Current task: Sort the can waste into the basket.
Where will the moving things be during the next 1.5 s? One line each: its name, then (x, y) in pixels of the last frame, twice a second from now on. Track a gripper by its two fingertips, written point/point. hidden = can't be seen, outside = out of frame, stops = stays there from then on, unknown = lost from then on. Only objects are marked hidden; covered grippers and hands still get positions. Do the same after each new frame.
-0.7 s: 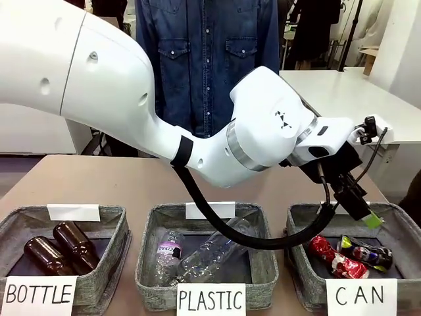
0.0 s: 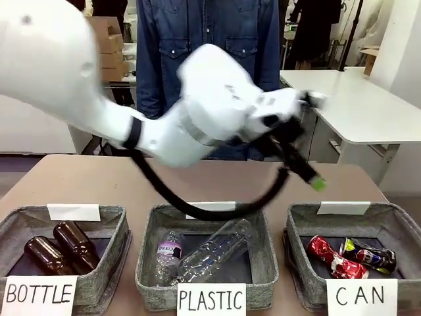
robot's left gripper: (321, 189)/(304, 170) (165, 149)/(148, 158) (69, 87)/(71, 128) (66, 84)/(72, 126)
robot's right gripper: outside (418, 165)/outside (361, 137)/(383, 101) (366, 120)/(383, 76)

